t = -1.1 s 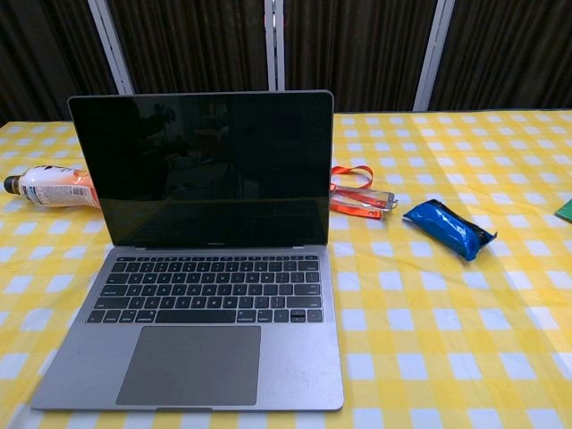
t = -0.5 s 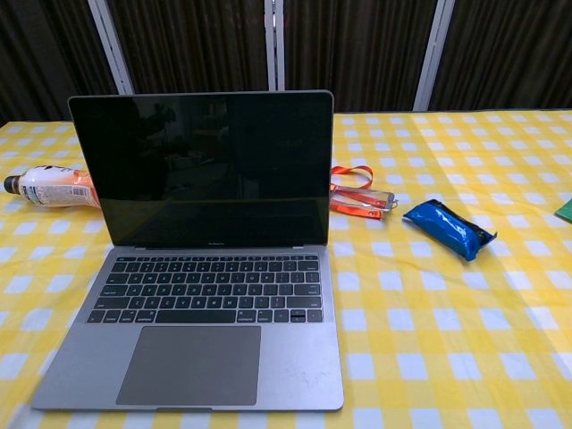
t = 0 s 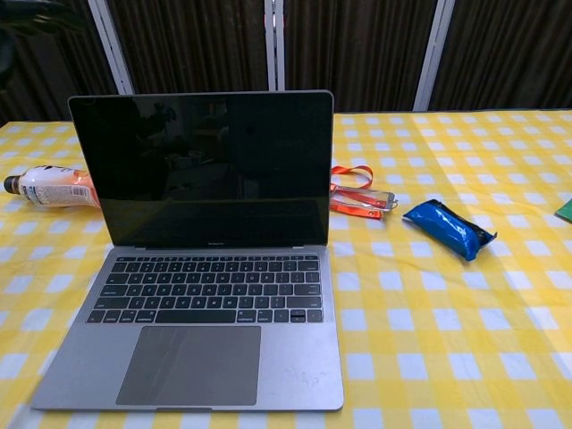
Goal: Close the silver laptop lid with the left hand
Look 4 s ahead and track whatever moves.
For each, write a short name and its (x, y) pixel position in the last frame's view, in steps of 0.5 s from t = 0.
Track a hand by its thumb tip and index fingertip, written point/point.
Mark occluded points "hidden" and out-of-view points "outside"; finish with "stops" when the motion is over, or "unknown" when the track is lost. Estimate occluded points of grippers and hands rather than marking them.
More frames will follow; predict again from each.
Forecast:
silver laptop lid: (209, 168) (209, 168) (205, 171) (193, 187) (183, 227) (182, 286) (191, 318) (197, 329) (198, 332)
left robot hand: (6, 38)/(84, 29) (124, 69)/(167, 99) (113, 70)/(147, 103) (95, 96)/(131, 135) (97, 159)/(134, 208) (122, 238)/(153, 290) (131, 282)/(159, 333) (131, 303)/(157, 355) (79, 201)/(130, 231)

